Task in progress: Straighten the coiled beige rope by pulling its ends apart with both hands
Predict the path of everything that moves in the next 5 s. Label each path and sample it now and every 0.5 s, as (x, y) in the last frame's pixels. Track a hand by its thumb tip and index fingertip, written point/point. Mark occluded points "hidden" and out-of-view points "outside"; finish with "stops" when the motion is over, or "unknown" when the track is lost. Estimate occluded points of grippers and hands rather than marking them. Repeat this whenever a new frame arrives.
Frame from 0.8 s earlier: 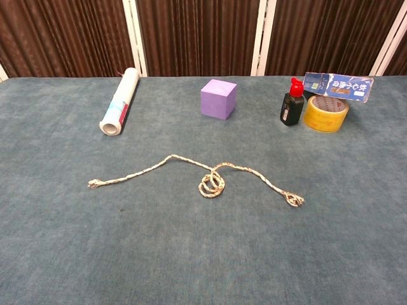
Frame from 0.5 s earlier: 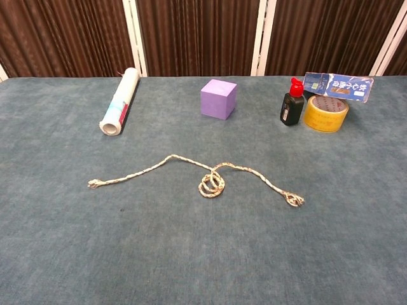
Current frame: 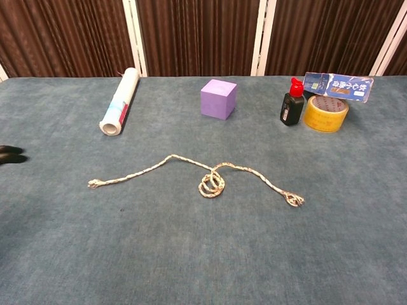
left robot hand: (0, 207)/(27, 159) (65, 201)/(89, 176) (92, 182)/(102, 171) (100, 186)/(109, 175) (102, 185)/(105, 180) (98, 183)/(100, 179) (93, 181)/(94, 177) (88, 177)/(88, 172) (83, 174)/(83, 169) (81, 173)/(81, 168) (79, 171)/(79, 167)
right robot hand: outside outside outside outside outside outside outside (354, 205)/(340, 177) (301, 201)/(293, 184) (291, 202)/(283, 189) (291, 203)/(284, 193)

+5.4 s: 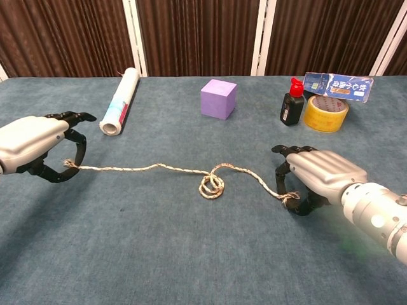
beige rope: (202, 177) (202, 177) (202, 176) (210, 176) (217, 175) (220, 163) (223, 160) (226, 165) (231, 172) (237, 179) (237, 179)
left robot hand: (77, 169)/(77, 165) (77, 169)/(77, 164) (73, 166)/(74, 161) (62, 163)/(62, 159) (35, 161)/(36, 157) (19, 161)/(19, 157) (16, 163)/(16, 159) (20, 169)/(19, 165) (24, 174)/(34, 158) (25, 179)/(45, 140) (4, 171)/(11, 126)
right robot hand: (286, 202)/(282, 196) (288, 201)/(285, 195) (295, 193)/(293, 187) (334, 168)/(331, 161) (390, 148)/(387, 142) (405, 148)/(404, 142) (406, 152)/(406, 146) (406, 159)/(406, 154) (406, 170)/(406, 163) (406, 182)/(406, 168) outside

